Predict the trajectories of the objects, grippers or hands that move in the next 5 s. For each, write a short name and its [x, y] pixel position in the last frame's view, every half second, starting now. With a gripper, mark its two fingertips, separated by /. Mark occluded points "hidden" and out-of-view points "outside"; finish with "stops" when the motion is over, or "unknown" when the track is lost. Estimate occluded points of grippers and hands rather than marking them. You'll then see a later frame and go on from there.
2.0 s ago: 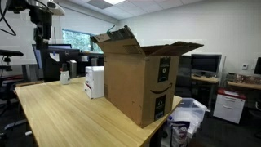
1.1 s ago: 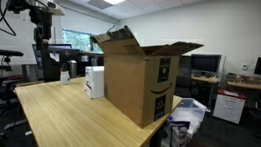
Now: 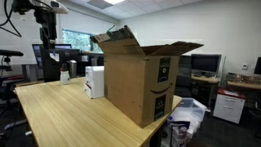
gripper: [52, 49]/[47, 50] [58, 55]/[55, 55] [56, 63]/[56, 62] [58, 68]/[58, 67] [65, 71]/[65, 69] [73, 73]/[72, 71] [81, 73]/[78, 71] [80, 76]/[77, 73] [79, 76]/[76, 73] [81, 76]/[78, 73] [82, 81]/[80, 77]

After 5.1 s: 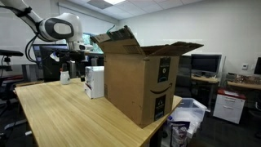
small white drawer: [94, 83] [94, 83] [94, 83] [94, 83] [94, 83] [94, 83] [94, 83] [94, 83] [93, 83] [89, 84] [85, 84]
small white drawer: [95, 73] [95, 73] [95, 73] [95, 73] [95, 73] [95, 73] [95, 73] [95, 73] [93, 73] [89, 74] [85, 75]
gripper: [83, 81]/[81, 78] [85, 84]/[83, 80] [86, 85]/[84, 83] [86, 85]/[85, 84] [85, 85]/[85, 85] [85, 86]/[84, 84] [87, 84]/[85, 82] [88, 84]/[86, 82] [87, 84]/[86, 83] [80, 84]/[80, 84] [73, 85]/[72, 85]

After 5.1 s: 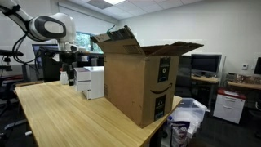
small white drawer: [84, 75] [82, 75] [81, 75] [81, 75] [84, 75] [86, 74] [87, 74] [90, 73] [91, 73] [92, 73] [94, 73]
gripper: [72, 86]/[71, 85] [67, 86]/[67, 85] [65, 85]/[64, 82] [67, 81]/[66, 78] [72, 78]/[71, 77] [74, 77]/[74, 76] [77, 77]/[76, 76] [79, 77]/[77, 74] [81, 76]/[78, 72] [82, 76]/[79, 72] [83, 76]/[80, 72]

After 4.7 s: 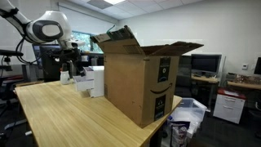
small white drawer: [93, 73] [95, 73] [96, 73] [97, 73] [99, 72] stops
gripper: [83, 76]/[79, 72] [84, 75]/[81, 72] [87, 74]/[83, 70] [88, 75]/[84, 71] [89, 74]/[86, 70] [90, 74]/[86, 70] [90, 74]/[86, 70] [91, 73]/[87, 69] [89, 69]/[86, 66] [80, 68]/[77, 65] [76, 68]/[70, 65]

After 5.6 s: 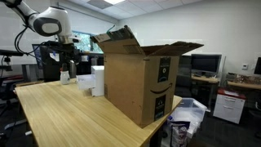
gripper: [77, 67]/[69, 63] [69, 67]/[60, 62] [64, 67]/[55, 63] [72, 70]/[66, 67] [73, 69]/[70, 68] [71, 68]/[70, 68] [71, 68]/[66, 66] [72, 69]/[67, 65] [66, 69]/[62, 65] [64, 69]/[61, 66] [66, 67]/[64, 66]

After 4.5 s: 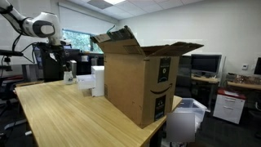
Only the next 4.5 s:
white mug: [69, 78] [69, 78] [69, 78] [71, 77] [74, 77] stops
marker with dark cap: [68, 73] [68, 73] [69, 72] [71, 68] [74, 62] [77, 58] [83, 56] [89, 56] [96, 57] [100, 57]
gripper: [64, 69]/[61, 66] [66, 67]/[64, 66] [66, 67]/[66, 67] [69, 61]/[69, 61] [72, 55]/[72, 54] [75, 51]/[74, 51] [80, 49]/[80, 49] [87, 50]/[86, 50] [92, 52]/[92, 51] [94, 49]/[94, 49]

